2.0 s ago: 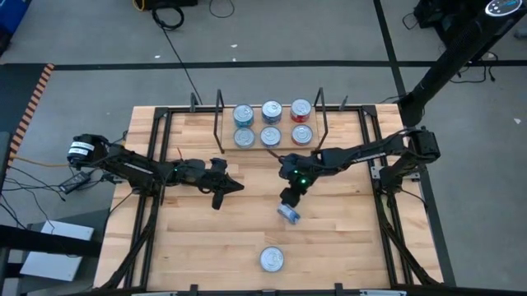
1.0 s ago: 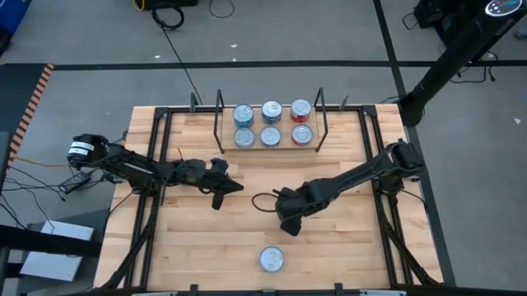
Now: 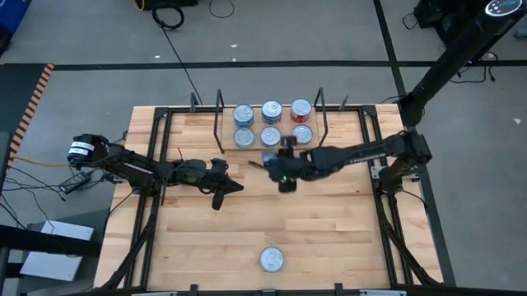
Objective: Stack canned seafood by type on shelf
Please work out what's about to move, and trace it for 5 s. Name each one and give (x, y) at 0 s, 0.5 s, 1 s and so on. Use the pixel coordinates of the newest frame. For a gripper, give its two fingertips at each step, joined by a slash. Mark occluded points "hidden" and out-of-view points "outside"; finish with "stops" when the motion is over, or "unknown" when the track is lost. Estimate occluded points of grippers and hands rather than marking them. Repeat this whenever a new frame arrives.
blue seafood can: (273, 160) (272, 145) (271, 136) stops
red seafood can: hidden hidden hidden hidden hidden hidden hidden (189, 173) hidden (190, 173) (199, 173)
robot's left gripper: (243, 189)/(243, 189) (243, 189)/(243, 189) (243, 188)/(243, 188) (243, 188)/(243, 188) (243, 188)/(243, 188) (243, 188)/(243, 189) (243, 189)/(243, 189) (233, 184)/(233, 184) (204, 176)/(204, 176) (190, 173)/(190, 173) (207, 179)/(207, 179)
robot's right gripper: (277, 166)/(277, 158) (271, 139)/(270, 132) (275, 137)/(273, 130) (273, 145)/(271, 131) (268, 139)/(268, 127) (268, 137)/(268, 137) (272, 136)/(272, 136) (259, 124)/(260, 122) (260, 154)/(260, 154) (265, 176)/(265, 175) (278, 179)/(278, 179)

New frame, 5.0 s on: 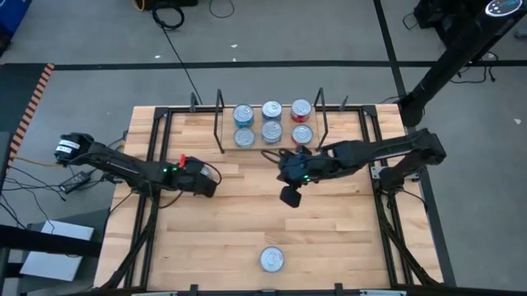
red seafood can: (199, 173) (222, 180) (263, 195) (271, 201) (279, 207) (282, 208) (281, 207) (278, 204) stops
robot's left gripper: (207, 179)/(207, 179) (227, 184)/(227, 184) (266, 197)/(266, 197) (290, 198)/(290, 198) (280, 196)/(280, 196) stops
robot's right gripper: (278, 179)/(278, 179) (303, 167)/(303, 167) (320, 162)/(320, 162) (321, 162)/(321, 162) (300, 207)/(300, 207) (292, 224)/(292, 224) (287, 219)/(287, 219) (283, 209)/(283, 209) (282, 206)/(282, 206) (280, 199)/(280, 199) (280, 201)/(281, 196)

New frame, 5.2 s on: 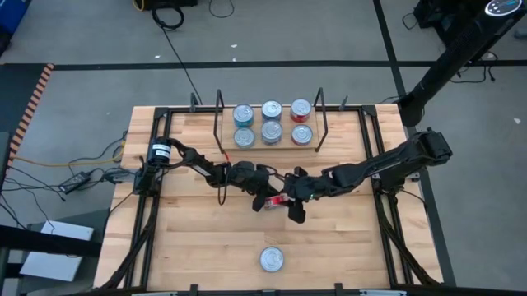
red seafood can: (276, 201) (275, 201) (277, 193) (280, 183) (300, 133) stops
robot's left gripper: (280, 194)/(280, 194) (280, 194)/(280, 194) (280, 193)/(280, 193) (275, 182)/(275, 182) (269, 182)/(269, 182) stops
robot's right gripper: (279, 204)/(281, 193) (280, 210)/(280, 192) (277, 206)/(277, 196) (284, 189)/(284, 181) (301, 141)/(302, 133) (302, 133)/(303, 126) (304, 136)/(305, 127) (303, 140)/(304, 126) (304, 140)/(305, 125) (300, 137)/(302, 122) (293, 143)/(294, 140)

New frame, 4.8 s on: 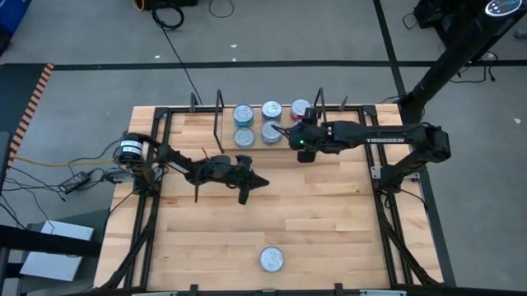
teal seafood can: (272, 259) (272, 259) (272, 259) (272, 258) (272, 255) (273, 249) (278, 227) (267, 207) (254, 196) stops
robot's left gripper: (269, 183)/(269, 183) (261, 201)/(261, 201) (255, 233)/(255, 233) (264, 252)/(264, 252) (272, 260)/(272, 260) (270, 241)/(270, 241) (272, 221)/(272, 221) (267, 203)/(267, 203) (244, 192)/(244, 192) (236, 200)/(236, 200) (241, 205)/(241, 205)
robot's right gripper: (299, 136)/(301, 125) (285, 185)/(285, 184) (301, 233)/(301, 233) (305, 246)/(305, 245) (309, 251)/(309, 251) (310, 251)/(310, 251) (306, 243)/(306, 242) (298, 226)/(298, 226) (281, 199)/(281, 198) (270, 181)/(270, 180) (263, 187)/(263, 187)

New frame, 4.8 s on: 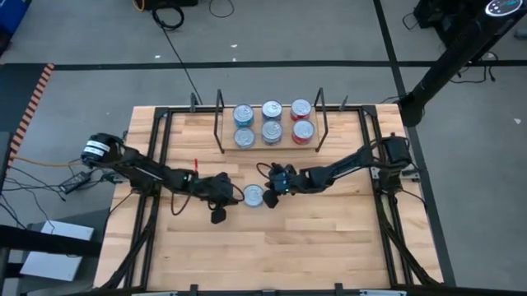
robot's left gripper: (237, 204)/(237, 204) (246, 206)/(246, 206) (254, 204)/(254, 204) (253, 199)/(253, 199) (253, 193)/(253, 193) (252, 193)/(252, 194) (237, 199)/(237, 201) (245, 192)/(240, 201) (259, 190)/(252, 203) (258, 188)/(251, 200) (255, 188)/(248, 199)
robot's right gripper: (265, 185)/(265, 184) (261, 191)/(261, 190) (261, 192)/(261, 192) (261, 196)/(261, 195) (261, 200)/(261, 200) (261, 200)/(261, 200) (262, 202)/(262, 202) (274, 203)/(274, 203) (294, 208)/(294, 208) (300, 211)/(300, 211) (301, 211)/(301, 210)

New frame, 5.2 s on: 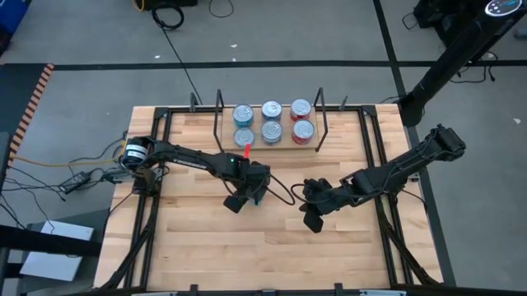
teal seafood can: (253, 194) hidden hidden (244, 135) stops
robot's left gripper: (255, 188)/(248, 198) (253, 173)/(250, 180) (245, 135)/(247, 142) (240, 126)/(242, 133) (241, 132)/(242, 142) (238, 132)/(239, 143) (240, 135)/(242, 146) (245, 142)/(249, 151) (247, 158)/(247, 159) (245, 160)/(245, 160) (237, 165)/(237, 165)
robot's right gripper: (301, 210)/(301, 210) (301, 210)/(301, 210) (301, 211)/(301, 211) (301, 211)/(301, 211) (301, 211)/(301, 211) (301, 211)/(301, 211) (301, 211)/(301, 211) (296, 205)/(296, 204) (293, 185)/(293, 185) (305, 178)/(305, 178) (318, 172)/(318, 172)

